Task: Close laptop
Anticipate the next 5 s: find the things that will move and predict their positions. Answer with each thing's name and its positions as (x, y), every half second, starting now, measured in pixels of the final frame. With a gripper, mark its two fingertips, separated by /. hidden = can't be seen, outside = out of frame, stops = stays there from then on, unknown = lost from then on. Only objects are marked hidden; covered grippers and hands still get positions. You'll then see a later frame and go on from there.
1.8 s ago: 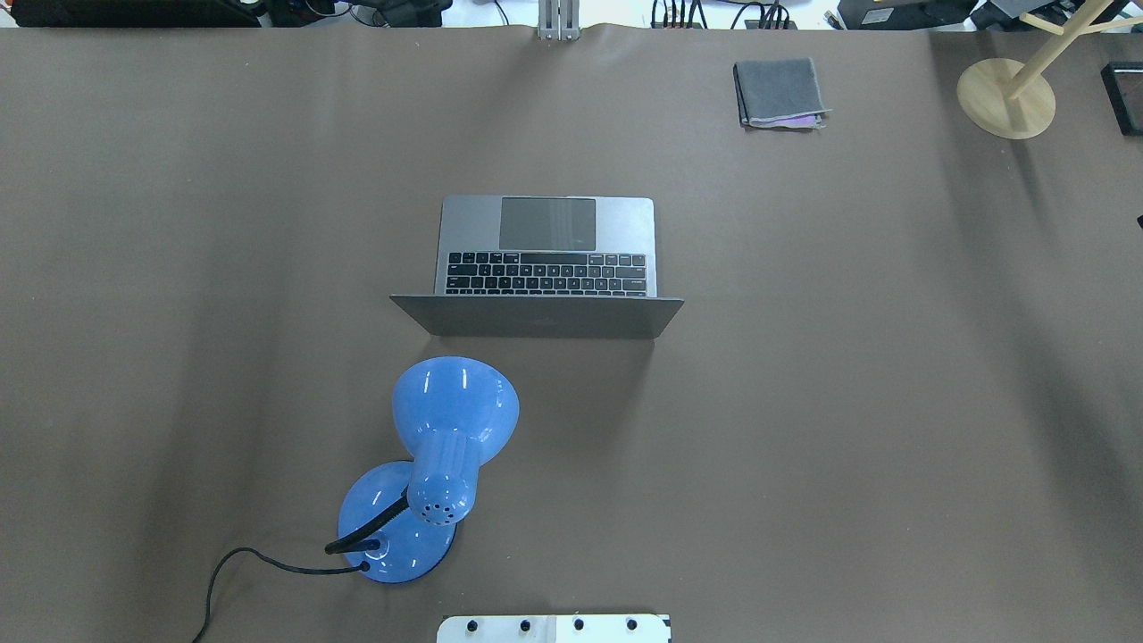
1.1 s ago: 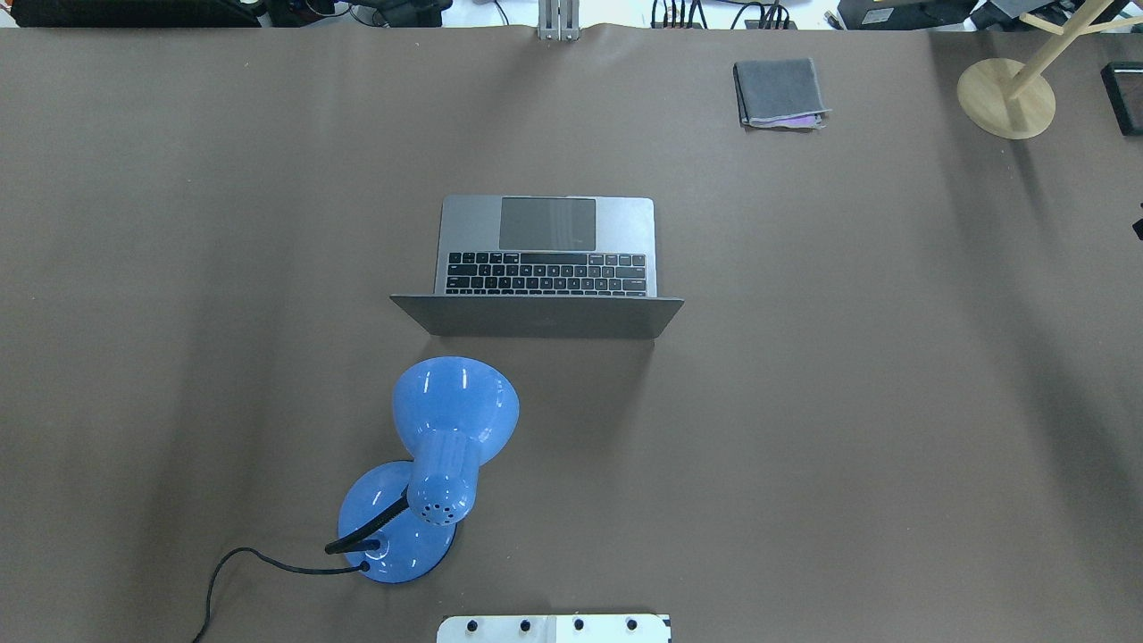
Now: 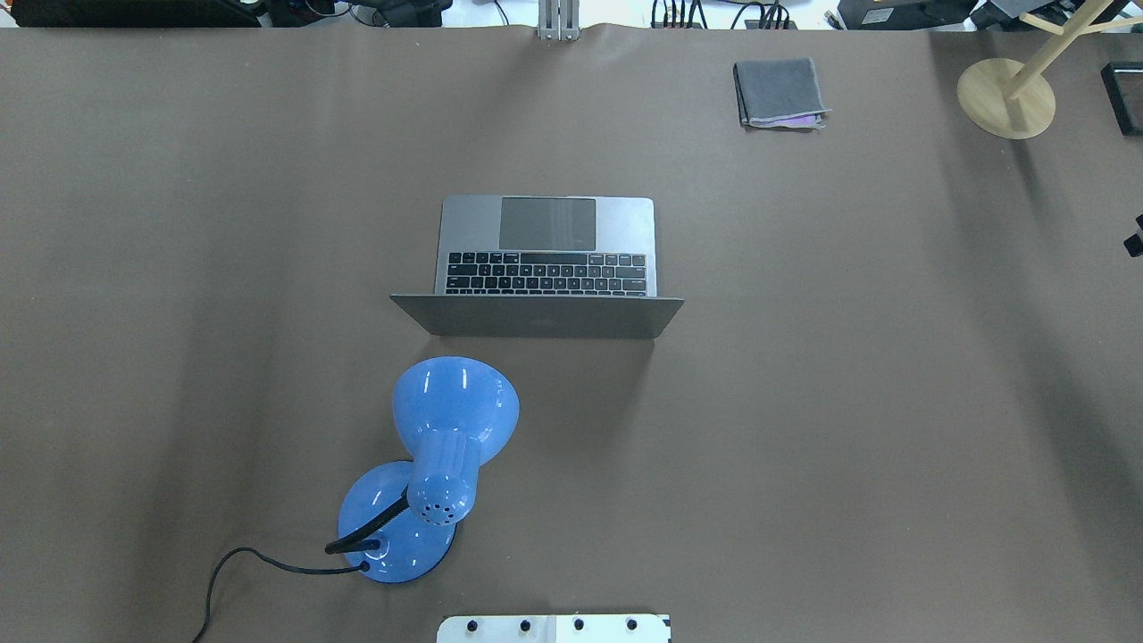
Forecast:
robot's left gripper: outside outside outside outside outside (113, 265)/(148, 255) (276, 285)/(298, 277) (371, 347)/(371, 347) (389, 380)/(389, 380) (407, 376)/(407, 376) (431, 343)/(431, 343)
robot's right gripper: (1128, 249)/outside outside outside outside (1076, 251)/(1138, 249) (884, 245)/(947, 249) (767, 293)/(824, 293) (757, 340)/(772, 340) (730, 380)/(730, 380) (693, 365)/(693, 365) (675, 309)/(675, 309)

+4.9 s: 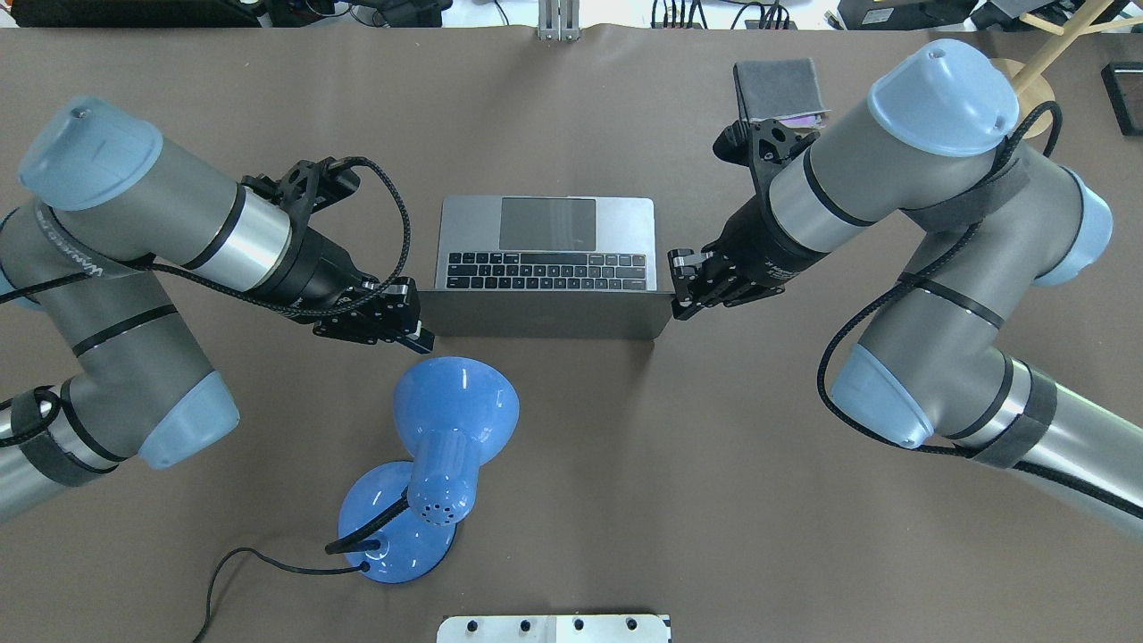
robot's left gripper: (429, 347)/(429, 347) (428, 304)/(428, 304) (443, 253)/(443, 253) (465, 207)/(465, 207) (470, 185)/(470, 185) (465, 194)/(465, 194) (461, 164)/(461, 164) (354, 135)/(355, 135) (123, 109)/(166, 112) outside outside
robot's right gripper: (677, 314)/(677, 314) (664, 276)/(664, 276) (655, 219)/(655, 219) (643, 182)/(643, 182) (628, 166)/(628, 166) (621, 190)/(621, 190) (619, 162)/(619, 162) (714, 140)/(714, 141) (899, 142)/(929, 150) (1098, 190)/outside outside

